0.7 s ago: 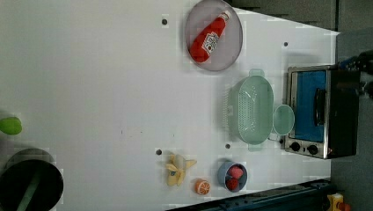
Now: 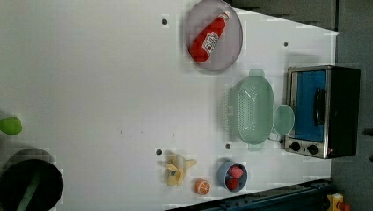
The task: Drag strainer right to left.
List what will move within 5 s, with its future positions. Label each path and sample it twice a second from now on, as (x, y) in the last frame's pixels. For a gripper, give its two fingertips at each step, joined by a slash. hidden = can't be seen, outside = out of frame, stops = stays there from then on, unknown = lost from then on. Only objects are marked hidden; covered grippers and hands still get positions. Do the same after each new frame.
green oval strainer: (251, 110) (251, 110) (251, 110) (251, 110) (242, 110) (233, 109) (225, 109) (211, 109) (198, 109) (182, 109) (168, 109)
robot gripper: outside outside outside (240, 96)/(239, 121) (230, 97)/(229, 122) (219, 98)/(219, 123) (209, 100)/(209, 124) (192, 99)/(193, 125) (175, 99)/(177, 126) (158, 97)/(160, 126) (145, 95)/(147, 123)

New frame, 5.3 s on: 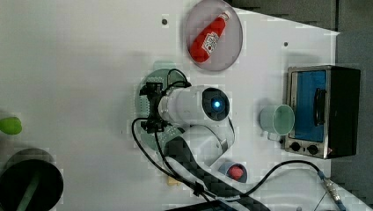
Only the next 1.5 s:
green oval strainer: (161, 109) (151, 109) (144, 111) (144, 111)
robot gripper: (139, 93)/(141, 122) (128, 97)/(132, 126) (122, 98)/(126, 128) (154, 104)/(163, 134)

